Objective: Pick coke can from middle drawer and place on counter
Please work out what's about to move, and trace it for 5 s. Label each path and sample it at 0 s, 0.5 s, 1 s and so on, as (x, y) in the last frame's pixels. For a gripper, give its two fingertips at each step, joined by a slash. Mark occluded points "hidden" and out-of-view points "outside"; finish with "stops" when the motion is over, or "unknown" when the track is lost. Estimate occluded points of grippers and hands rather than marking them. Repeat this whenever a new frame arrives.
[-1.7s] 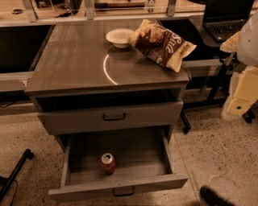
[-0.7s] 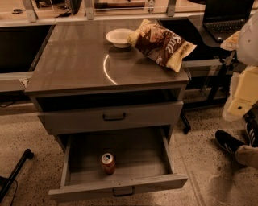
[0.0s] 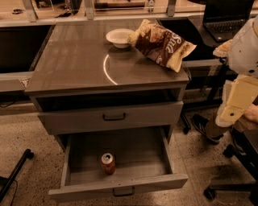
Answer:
robot gripper with yellow fingers: (221, 123)/(214, 53) (208, 129)/(203, 61) (187, 139)/(185, 75) (167, 148)/(167, 88) (156, 152)/(159, 94) (145, 163)/(151, 106) (132, 174)/(141, 120) (124, 179)/(135, 128) (123, 179)/(133, 130) (120, 179)/(131, 133) (115, 179)/(127, 136)

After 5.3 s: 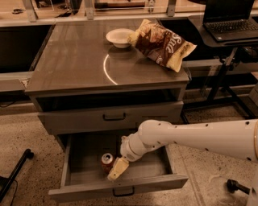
red coke can: (108, 164) (108, 164) (108, 164) (108, 164) (108, 164) (108, 164) (108, 164) (109, 163) (110, 162) (110, 161) (110, 158)
robot gripper with yellow fingers: (111, 178)/(123, 138) (111, 178)/(122, 139) (111, 177)/(121, 140) (109, 176)/(119, 140) (107, 175)/(117, 140) (104, 175)/(114, 142) (102, 173)/(112, 144) (102, 168)/(106, 151) (102, 167)/(106, 151) (103, 166)/(106, 150) (102, 163)/(105, 146)

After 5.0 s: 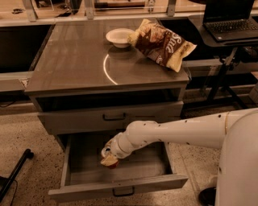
red coke can: (110, 158) (109, 153) (107, 146) (104, 135) (103, 132) (99, 122) (92, 103) (89, 85) (92, 75) (98, 65) (108, 56)
robot gripper with yellow fingers: (102, 163)/(105, 146) (101, 159)/(104, 142) (100, 152)/(101, 133) (97, 142)/(98, 122) (95, 138)/(96, 117) (91, 128)/(91, 107) (82, 109)/(83, 86) (78, 90)/(78, 67) (81, 78)/(82, 57) (86, 67)/(88, 47) (96, 55)/(100, 39)

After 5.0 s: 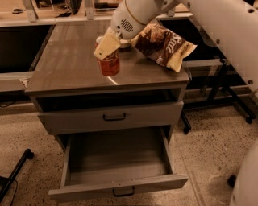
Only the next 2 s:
red coke can: (108, 56) (114, 58) (119, 60) (121, 57) (123, 54)
robot gripper with yellow fingers: (96, 55)/(100, 39) (103, 55)/(107, 41) (107, 55)/(112, 42) (109, 54)/(115, 39) (108, 55)/(118, 34)

